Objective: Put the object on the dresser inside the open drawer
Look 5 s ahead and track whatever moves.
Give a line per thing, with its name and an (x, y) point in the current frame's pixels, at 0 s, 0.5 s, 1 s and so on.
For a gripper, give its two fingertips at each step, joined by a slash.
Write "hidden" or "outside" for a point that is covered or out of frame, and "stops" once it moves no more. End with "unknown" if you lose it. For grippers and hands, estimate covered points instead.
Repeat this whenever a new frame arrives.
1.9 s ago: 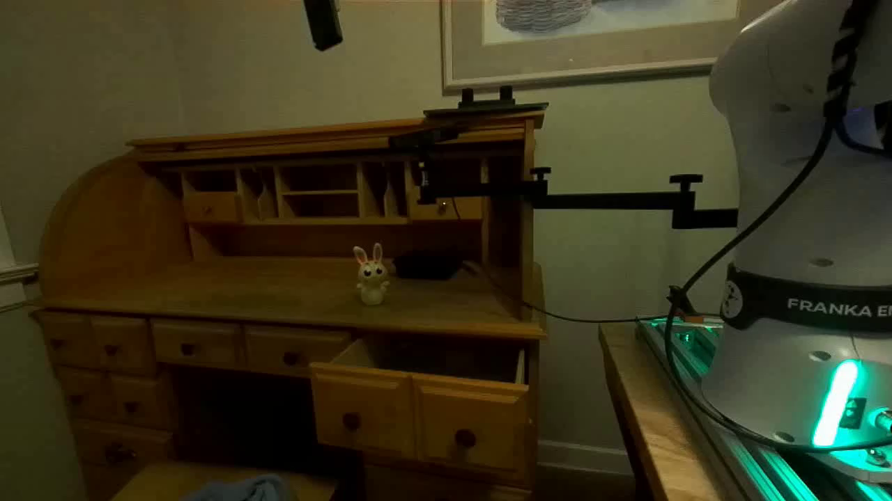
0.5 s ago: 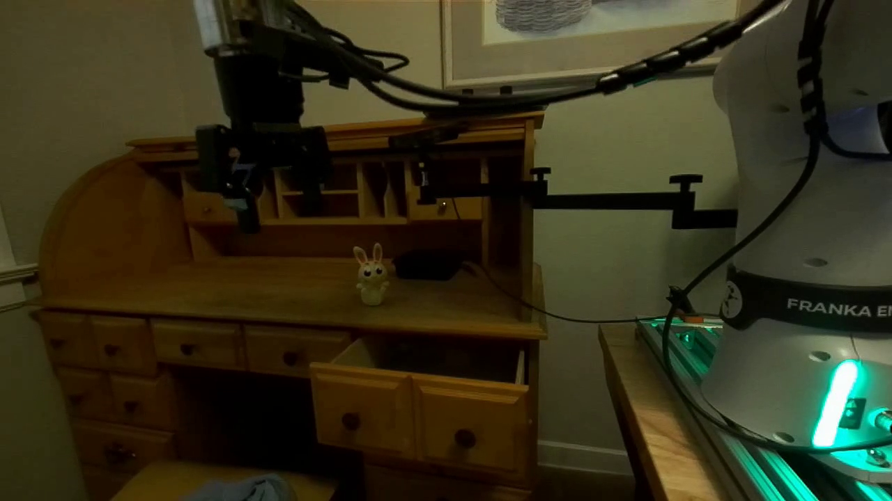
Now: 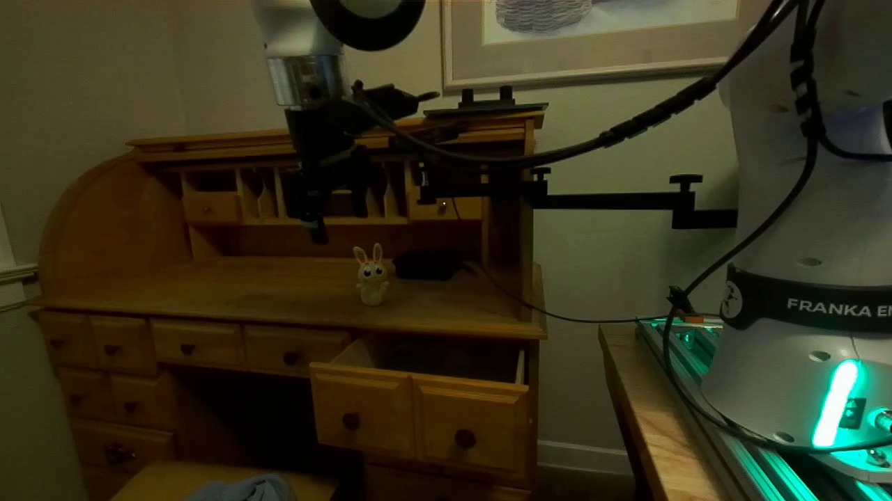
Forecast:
gripper: (359, 216)/(321, 240) (365, 213)/(329, 238) (369, 213)/(334, 243) (379, 227)/(343, 255) (396, 230)/(358, 252) (400, 233)/(361, 254) (398, 238)/(360, 258) (392, 249)/(354, 268) (391, 255)/(353, 269) (393, 258)/(354, 269) (390, 265)/(362, 272)

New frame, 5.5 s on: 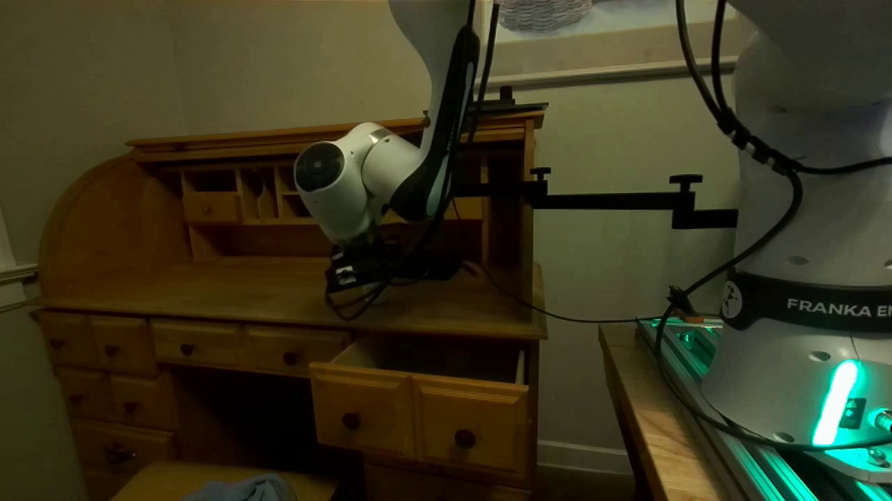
white toy bunny: (371, 277) (367, 280) (360, 285) (362, 307) (363, 330) (376, 333) (385, 337) (395, 339) hidden hidden hidden
gripper: (385, 266)/(366, 271) (378, 268)/(363, 272) (370, 272)/(356, 276) (369, 282)/(355, 289) (369, 311)/(354, 320) (378, 314)/(365, 324) (381, 319)/(371, 330) (388, 322)/(380, 334) (397, 311)/(378, 339) (398, 307)/(372, 340) (380, 321)/(348, 357)

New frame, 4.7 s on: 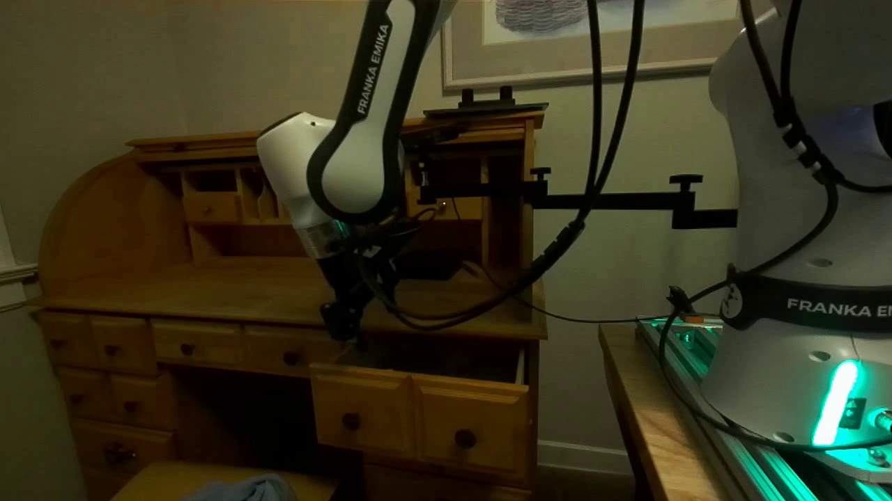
wooden drawer with two knobs: (422, 401) (422, 401) (422, 401) (422, 401) (422, 401) (423, 400) (423, 400) (429, 393) (435, 386) (440, 380) (444, 374)
gripper: (393, 311)/(365, 346) (368, 332)/(339, 367) (353, 371)/(340, 388) (364, 396)/(364, 396) (372, 392)/(371, 392) (382, 394)/(382, 395) (383, 395)/(382, 395) (387, 389)/(387, 389) (412, 362)/(412, 362) (419, 355)/(419, 355) (425, 349)/(425, 350)

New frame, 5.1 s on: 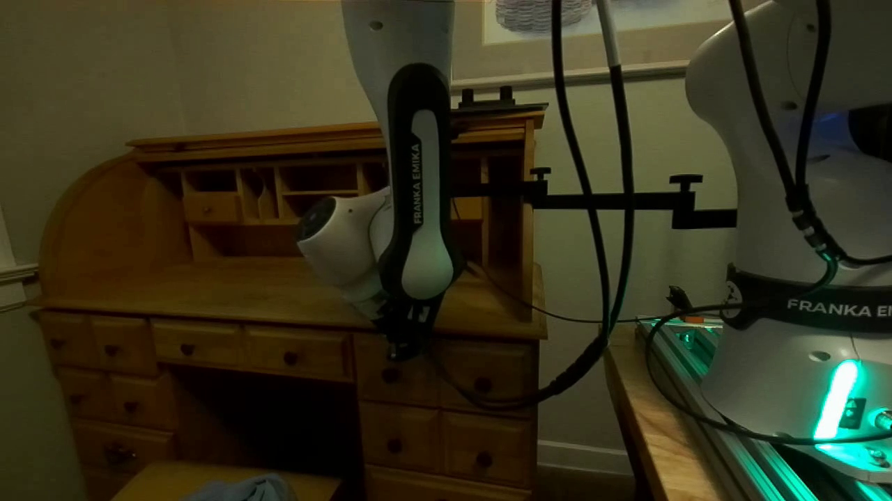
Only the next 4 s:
gripper: (426, 349)/(426, 349) (426, 346)/(423, 352) (414, 323)/(396, 351) (401, 298)/(368, 332) (393, 294)/(353, 322) (382, 290)/(340, 316) (368, 277)/(324, 299) (358, 266)/(312, 284) (356, 264)/(310, 282)

